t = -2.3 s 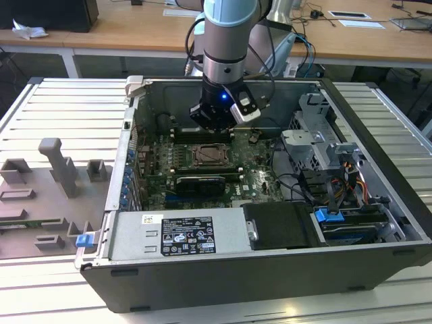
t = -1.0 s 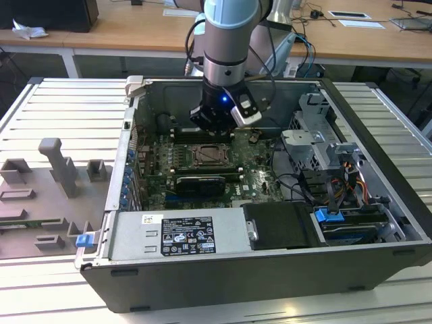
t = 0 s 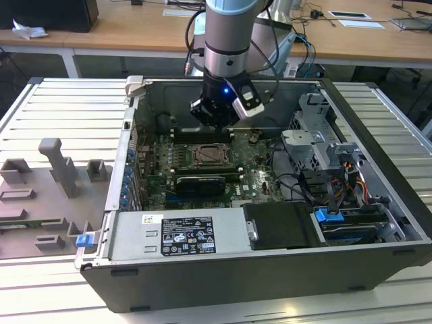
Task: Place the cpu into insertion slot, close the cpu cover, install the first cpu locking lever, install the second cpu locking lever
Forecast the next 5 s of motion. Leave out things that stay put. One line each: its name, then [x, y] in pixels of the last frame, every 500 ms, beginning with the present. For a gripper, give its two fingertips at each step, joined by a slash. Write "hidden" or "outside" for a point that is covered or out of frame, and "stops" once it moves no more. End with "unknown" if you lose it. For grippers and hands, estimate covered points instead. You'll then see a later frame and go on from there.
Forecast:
gripper: [218, 138]/[217, 138] [218, 141]/[218, 141] [218, 146]/[218, 146] [219, 151]/[219, 151] [218, 158]/[218, 158] [211, 161]/[210, 161] [205, 164]/[205, 164] [202, 165]/[202, 165] [200, 165]/[199, 165] [196, 165]/[196, 165] [195, 166]/[195, 166]

